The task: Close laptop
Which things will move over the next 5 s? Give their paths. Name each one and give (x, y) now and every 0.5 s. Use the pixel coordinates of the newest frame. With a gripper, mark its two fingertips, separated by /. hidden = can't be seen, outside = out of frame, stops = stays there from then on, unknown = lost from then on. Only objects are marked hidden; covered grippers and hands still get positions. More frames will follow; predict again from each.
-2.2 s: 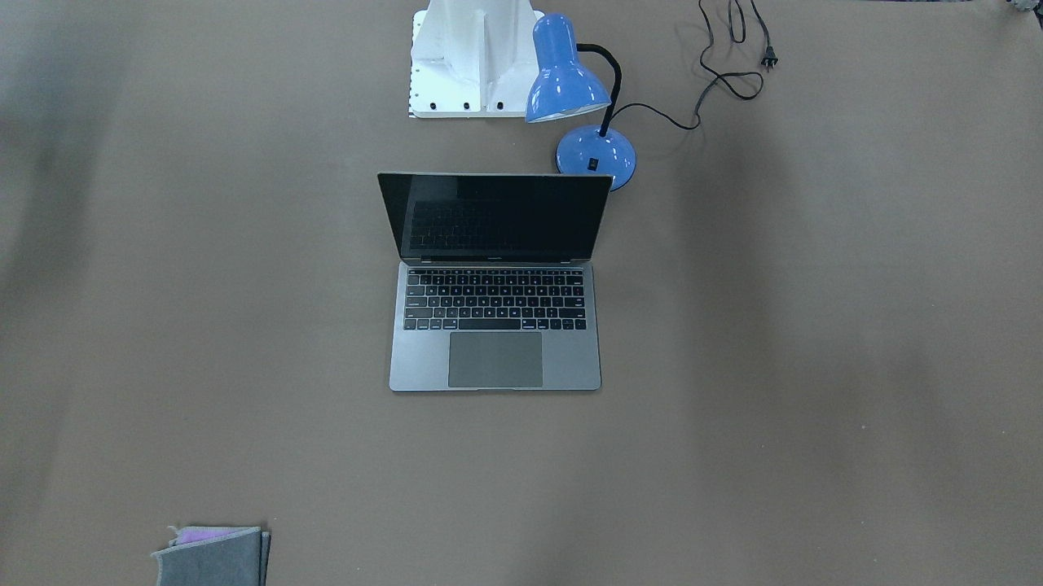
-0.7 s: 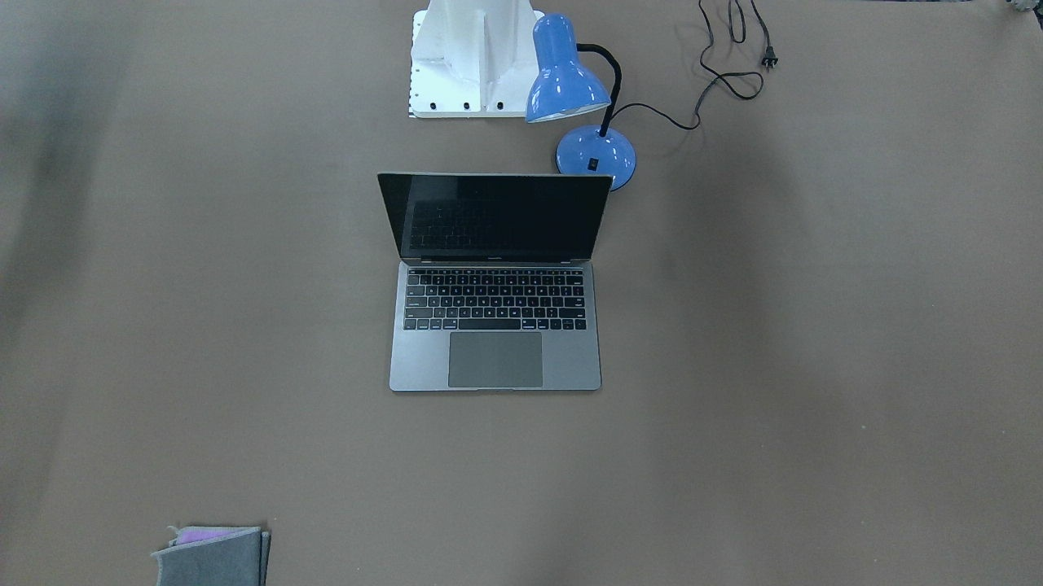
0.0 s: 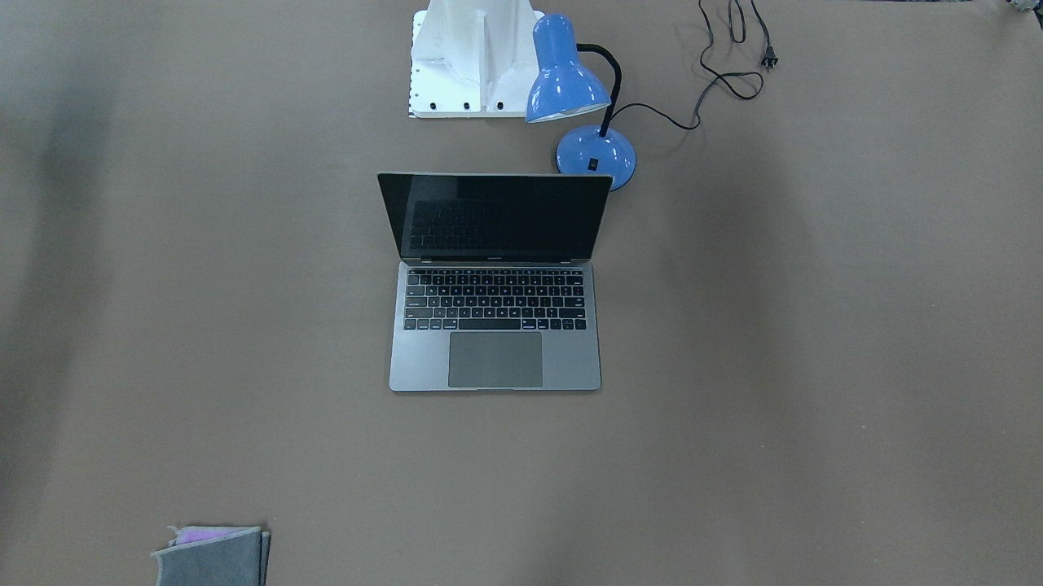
robot's left gripper: outside outside outside/(992, 206) (922, 232)/(874, 196) (818, 213)/(774, 173) (746, 192)/(707, 150) (690, 158)/(678, 145) (658, 140)/(658, 140) (626, 145)/(626, 145) (583, 150)/(583, 150) (575, 157)/(575, 157)
robot's right gripper: outside outside outside (14, 179)/outside (141, 150)/(88, 175) (236, 113)/(191, 137) (286, 101)/(278, 106) (341, 106)/(341, 106) (384, 111)/(384, 111) (396, 146)/(396, 146) (400, 166)/(400, 166)

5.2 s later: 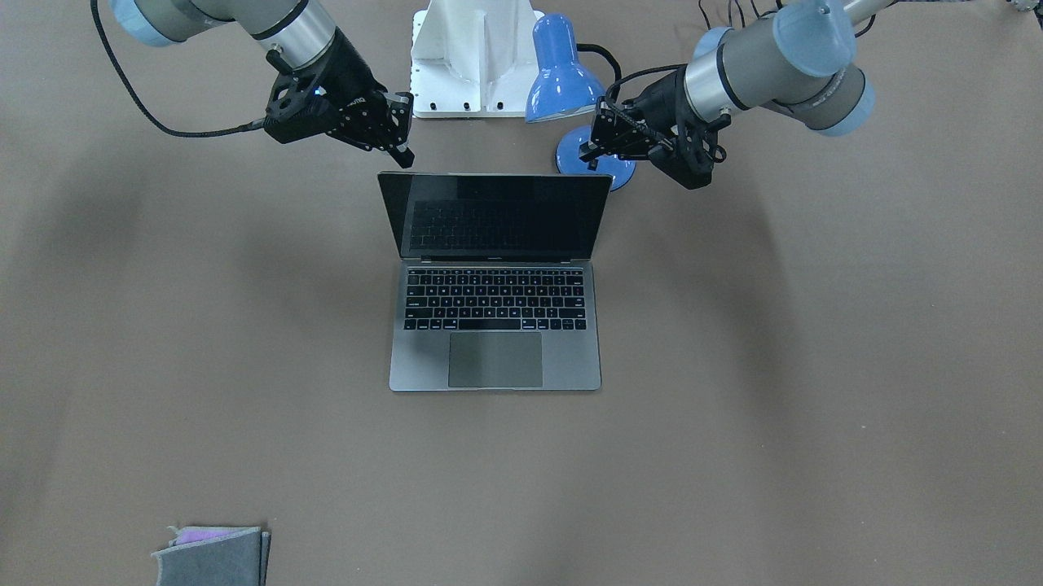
silver laptop: (495, 282) (495, 289) (495, 305) (495, 319) stops
robot's left gripper: (576, 161)/(576, 161) (580, 181)/(580, 181) (582, 204)/(582, 204) (590, 244)/(590, 244) (593, 280)/(593, 280) (590, 319)/(590, 319) (588, 355)/(588, 355) (586, 376)/(586, 376) (588, 380)/(588, 380) (586, 363)/(586, 363) (681, 330)/(653, 325)
robot's right gripper: (400, 170)/(400, 170) (399, 190)/(399, 190) (395, 221)/(395, 221) (394, 246)/(394, 246) (397, 282)/(397, 282) (394, 322)/(394, 322) (391, 348)/(391, 348) (390, 360)/(390, 360) (393, 360)/(393, 360) (377, 354)/(377, 354) (275, 358)/(246, 357)

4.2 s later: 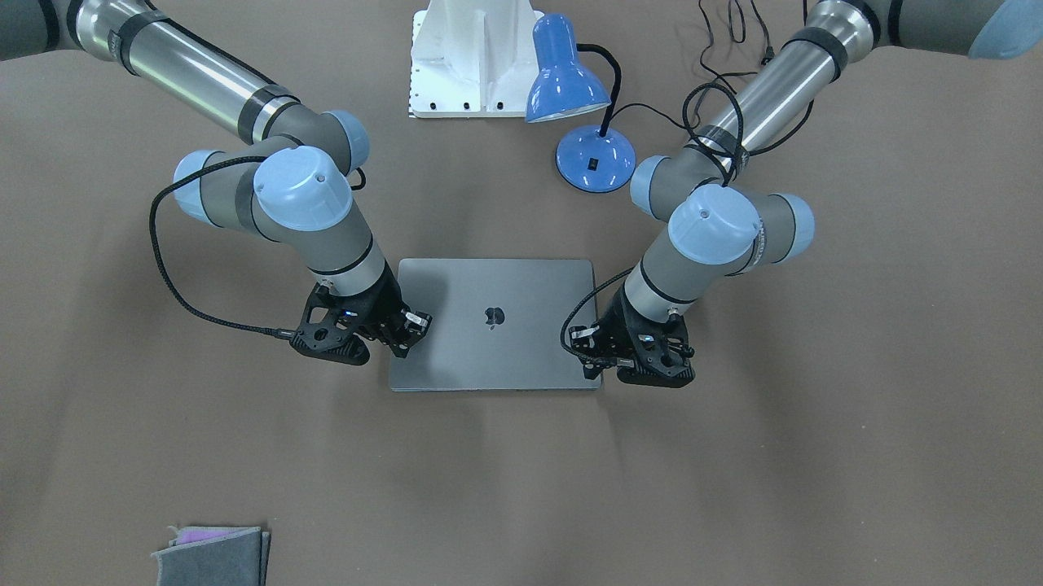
robot's left gripper: (584, 377)/(584, 377) (601, 349)/(599, 349) (756, 318)/(711, 308) (979, 292)/(907, 272) outside/(1038, 219) outside outside outside stops
robot's right gripper: (394, 359)/(394, 359) (343, 353)/(341, 353) (217, 355)/(171, 355) (4, 313)/outside outside outside outside outside outside outside outside

